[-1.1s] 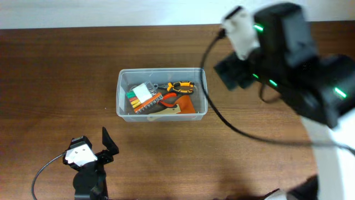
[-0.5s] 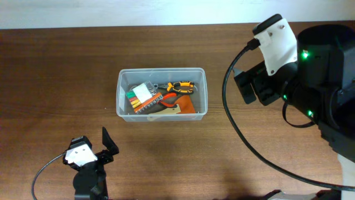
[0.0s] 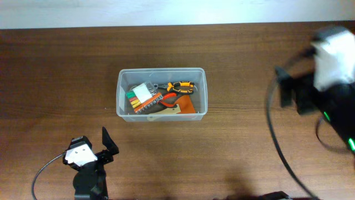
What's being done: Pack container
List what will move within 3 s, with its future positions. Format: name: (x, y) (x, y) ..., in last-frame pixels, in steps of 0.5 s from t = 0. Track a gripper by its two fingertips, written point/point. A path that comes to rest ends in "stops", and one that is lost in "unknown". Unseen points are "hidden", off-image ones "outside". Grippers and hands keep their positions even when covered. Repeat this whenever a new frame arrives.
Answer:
robot's right gripper: (275, 67)/(323, 52) (249, 137)/(280, 128) (238, 147)/(264, 141) stops

